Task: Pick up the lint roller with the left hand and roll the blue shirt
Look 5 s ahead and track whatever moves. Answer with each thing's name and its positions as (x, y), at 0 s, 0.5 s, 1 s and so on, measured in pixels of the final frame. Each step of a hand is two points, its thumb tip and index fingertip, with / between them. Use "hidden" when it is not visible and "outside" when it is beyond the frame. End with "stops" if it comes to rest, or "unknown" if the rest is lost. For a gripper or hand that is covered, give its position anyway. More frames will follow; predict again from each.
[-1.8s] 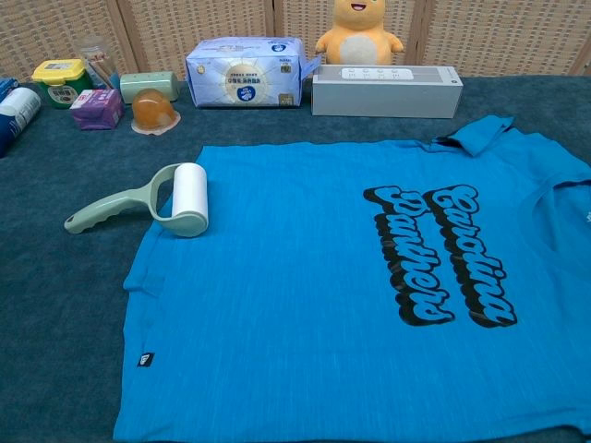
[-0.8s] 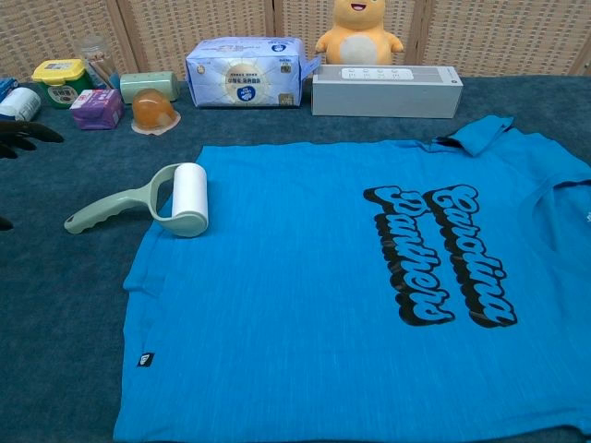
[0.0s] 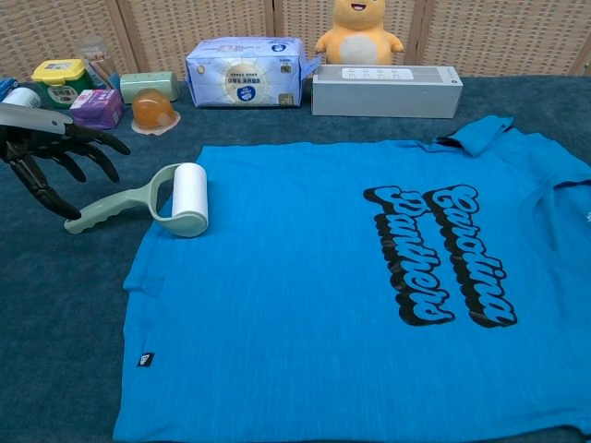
green and white lint roller: (153, 200) (157, 201) (166, 206) (179, 210) (183, 194) (182, 177) (169, 165) (174, 150) (180, 139) (174, 135) (177, 133)
five-fingered robot hand: (79, 216)/(130, 152) (100, 226)/(149, 170) (120, 235)/(164, 185) (143, 227)/(173, 193) (157, 205)/(177, 181) (163, 187)/(176, 166) (159, 178)/(163, 155) (166, 167)/(169, 140) (172, 154)/(176, 127) (158, 169)/(167, 125) (164, 156)/(168, 127)

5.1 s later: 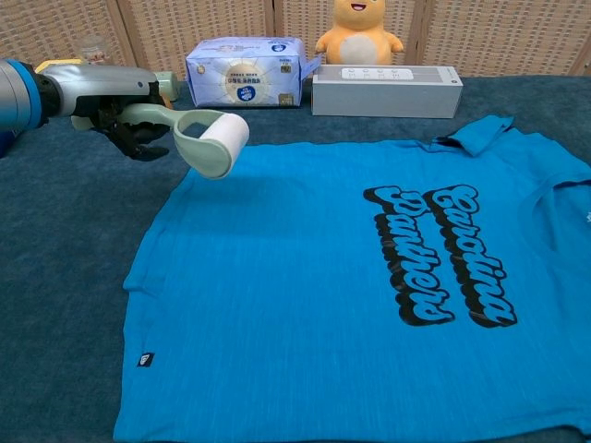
green and white lint roller: (178, 133) (202, 139) (284, 145) (341, 150) (345, 163) (333, 174) (301, 174) (257, 163) (220, 157) (215, 173) (230, 179)
five-fingered robot hand: (167, 150)/(168, 127) (188, 147)/(190, 130) (256, 150)/(260, 134) (308, 156)/(312, 138) (311, 169)/(316, 150) (298, 182)/(305, 162) (267, 180)/(274, 161) (226, 169)/(233, 150) (191, 164)/(198, 144) (186, 178)/(194, 157) (199, 185)/(209, 163)

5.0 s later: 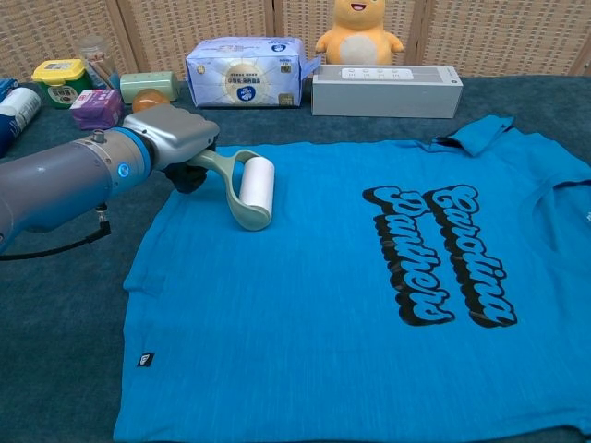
green and white lint roller: (230, 179) (255, 179) (274, 178) (289, 178) (304, 179) (322, 179) (339, 180) (359, 181) (380, 182) (391, 181) (383, 182)
five-fingered robot hand: (199, 185)/(209, 163) (222, 184)/(234, 163) (239, 181)/(254, 162) (252, 182)/(269, 162) (267, 183)/(283, 162) (284, 185)/(300, 163) (299, 188)/(316, 165) (318, 191)/(336, 167) (339, 192)/(358, 169) (351, 191)/(370, 168) (342, 192)/(362, 168)

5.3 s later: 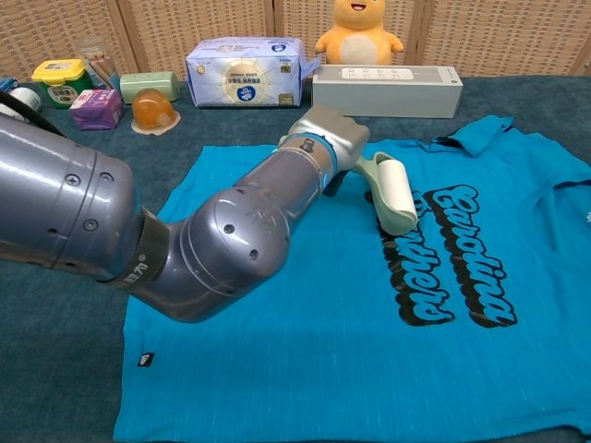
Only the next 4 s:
green and white lint roller: (376, 184) (344, 182) (315, 181) (277, 180) (240, 177) (218, 171) (210, 159) (226, 162) (217, 196)
five-fingered robot hand: (334, 192)/(354, 169) (305, 188)/(323, 166) (276, 186)/(295, 163) (240, 185)/(258, 162) (207, 182)/(223, 161) (186, 176)/(201, 156) (179, 167)/(190, 147) (198, 170)/(204, 150) (186, 217)/(223, 154)

